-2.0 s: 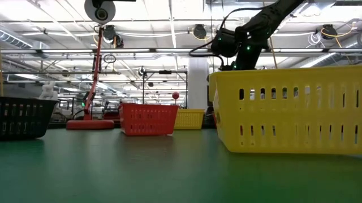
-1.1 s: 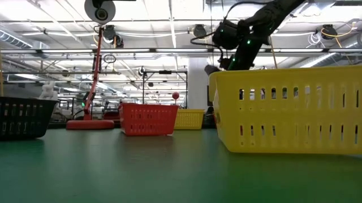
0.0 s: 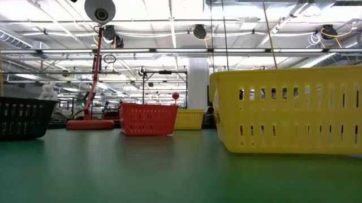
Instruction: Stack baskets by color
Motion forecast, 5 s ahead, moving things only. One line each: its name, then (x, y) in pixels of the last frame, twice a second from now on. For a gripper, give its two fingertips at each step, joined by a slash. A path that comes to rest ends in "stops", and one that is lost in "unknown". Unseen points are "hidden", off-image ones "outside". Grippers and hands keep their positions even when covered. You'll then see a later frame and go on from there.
yellow plastic basket: (291, 110) (291, 110) (291, 110) (291, 110) (291, 110) (291, 110) (291, 110) (291, 110) (287, 107) (276, 99) (265, 92)
robot's right gripper: outside outside outside outside outside (284, 1)/(285, 2) (298, 49)/(299, 50) (307, 83)/(316, 83) (307, 103)/(316, 102) (311, 105)/(311, 105) (299, 101)/(299, 101)

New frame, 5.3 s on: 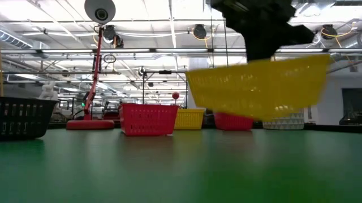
yellow plastic basket: (259, 87) (226, 73) (193, 58) (180, 47) (187, 40) (192, 44) (184, 78) (185, 86) (187, 94) (188, 98) (188, 100)
robot's right gripper: (263, 77)/(264, 78) (220, 50)/(220, 50) (197, 45)/(197, 45) (195, 49)/(195, 49) (199, 37)/(199, 37) (203, 40)/(203, 40) (196, 73)/(196, 73) (200, 82)/(200, 82) (201, 89)/(201, 89) (202, 93)/(202, 93) (201, 95)/(202, 96)

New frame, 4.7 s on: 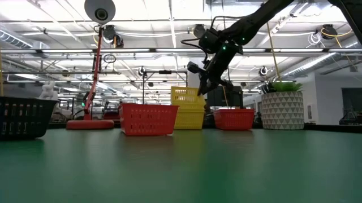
yellow plastic basket: (188, 99) (188, 100) (188, 100) (188, 101) (188, 104) (187, 107) (186, 108) (184, 107) (186, 110) (191, 117) (191, 117)
robot's right gripper: (202, 95)/(202, 95) (200, 95)/(202, 96) (201, 95)/(202, 96) (202, 96)/(203, 97) (201, 99)/(204, 100) (198, 98)/(201, 99) (199, 98)/(200, 98) (197, 97)/(197, 97) (199, 97)/(199, 97) (204, 101)/(206, 102) (197, 89)/(202, 92)

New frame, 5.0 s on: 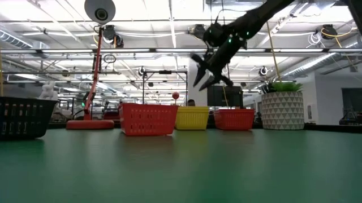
robot's right gripper: (197, 89)/(202, 92) (206, 56)/(210, 59) (224, 23)/(224, 30) outside outside outside stops

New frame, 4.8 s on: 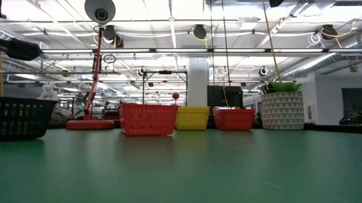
black plastic basket: (19, 118) (19, 118) (19, 118) (20, 118) (26, 115) (37, 103) (83, 55) (120, 45) (141, 42) (142, 56) (144, 71)
robot's left gripper: outside outside outside outside outside outside (78, 39)/(77, 39) (126, 33)/(126, 32) (148, 30)/(148, 29) (162, 45)/(162, 45) (156, 66)/(156, 66)

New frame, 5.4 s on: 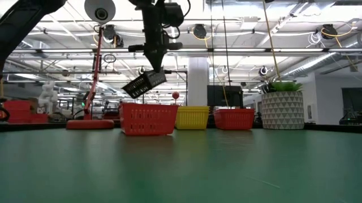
black plastic basket: (145, 83) (144, 94) (143, 98) (141, 106) (139, 115) stops
robot's left gripper: (158, 73)/(159, 73) (159, 85)/(159, 85) (157, 88)/(158, 88) (155, 92)/(156, 92) (152, 98)/(155, 98) (155, 90)/(155, 90) (140, 80)/(140, 80) (118, 94)/(118, 94) (112, 108)/(112, 108) (122, 81)/(122, 81) (111, 24)/(111, 24)
robot's right gripper: outside outside outside outside outside outside outside outside outside outside (232, 5)/(232, 5)

